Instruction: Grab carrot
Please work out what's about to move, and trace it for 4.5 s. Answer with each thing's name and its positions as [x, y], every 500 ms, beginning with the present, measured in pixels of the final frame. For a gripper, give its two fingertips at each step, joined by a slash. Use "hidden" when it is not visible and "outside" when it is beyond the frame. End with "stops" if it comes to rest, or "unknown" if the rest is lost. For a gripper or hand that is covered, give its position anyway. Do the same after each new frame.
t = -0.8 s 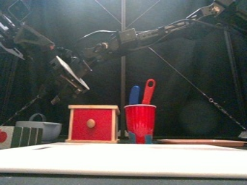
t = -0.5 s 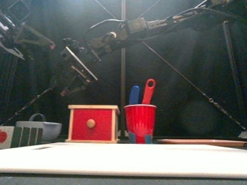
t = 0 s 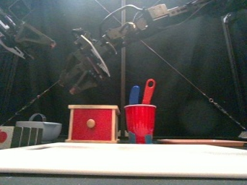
left gripper: [54, 45]/[52, 46] [54, 46]/[52, 47] [55, 46]/[53, 47] [56, 46]/[54, 48] [56, 47]/[55, 48] [56, 47]/[55, 48] [57, 48]/[55, 49] stops
right gripper: [72, 92]/[61, 84] [89, 88]/[80, 80] [89, 88]/[79, 79] [89, 88]/[79, 78] [92, 87]/[83, 76] [105, 86]/[97, 73] [157, 88]/[147, 68] [224, 88]/[207, 70] outside outside

